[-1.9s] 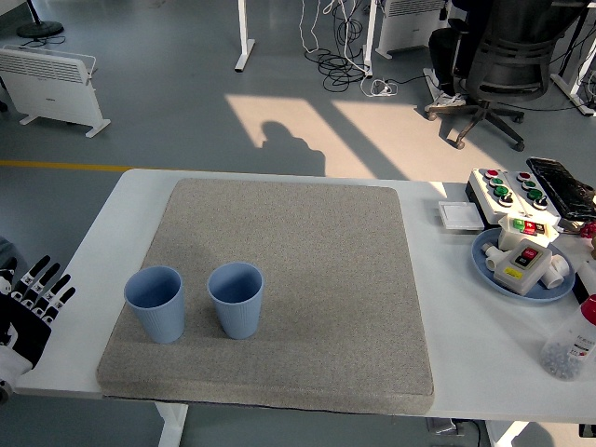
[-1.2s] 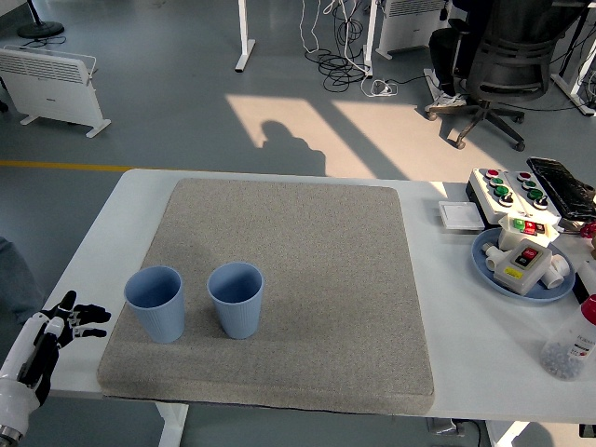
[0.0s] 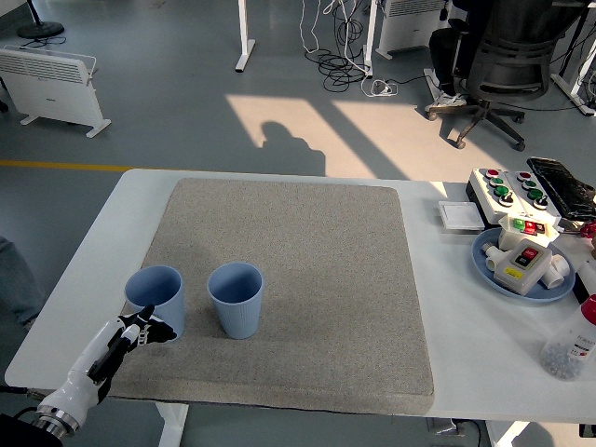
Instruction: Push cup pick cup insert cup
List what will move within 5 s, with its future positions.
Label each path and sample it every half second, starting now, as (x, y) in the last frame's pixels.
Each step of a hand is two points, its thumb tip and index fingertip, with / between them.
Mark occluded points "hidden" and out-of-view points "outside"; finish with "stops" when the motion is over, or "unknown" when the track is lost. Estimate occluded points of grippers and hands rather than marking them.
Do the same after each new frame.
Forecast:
blue ribbed plastic cup: (155, 303) (158, 291) (162, 276) (167, 269) (167, 263) (170, 253) (174, 246) stops
black and white robot hand: (151, 306)/(171, 330) (152, 295)/(171, 318) (141, 268)/(165, 291) (147, 260)/(171, 282) (151, 257)/(174, 278) (157, 246)/(178, 268) (165, 238)/(185, 260) (159, 229)/(179, 250) (146, 221)/(165, 228) (226, 269)/(239, 220) (255, 308)/(270, 249)

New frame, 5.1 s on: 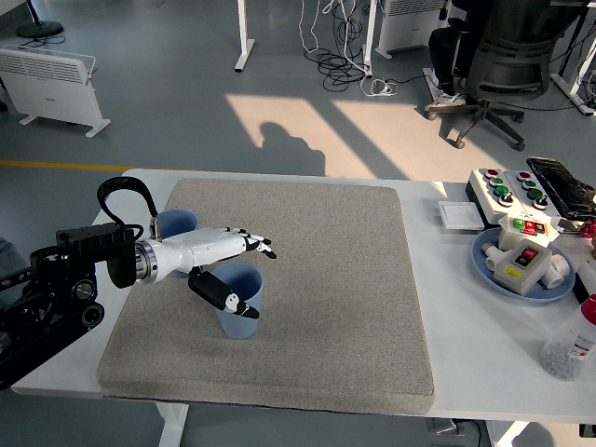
blue ribbed plastic cup: (236, 299) (234, 299) (230, 283) (214, 221) (164, 185) (166, 191) (164, 200) (161, 208) (173, 235) stops
black and white robot hand: (258, 315)/(275, 257) (240, 322)/(268, 270) (235, 306)/(264, 256) (221, 243)/(247, 190) (177, 203)/(189, 152) (179, 208)/(190, 159) (176, 218)/(188, 170) (182, 214)/(185, 169) (180, 197)/(172, 150) (142, 124)/(125, 106) (58, 166)/(88, 178)

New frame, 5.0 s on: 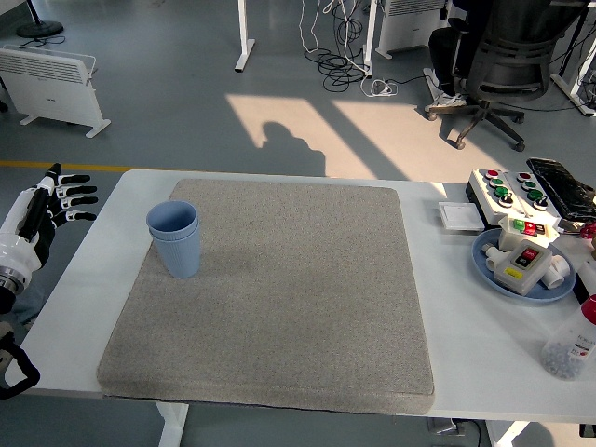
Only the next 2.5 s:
black and white robot hand: (58, 166)/(88, 178) (36, 234)/(78, 237) (5, 238)/(49, 234) (9, 237)/(51, 232) (18, 238)/(57, 232) (21, 241)/(60, 236)

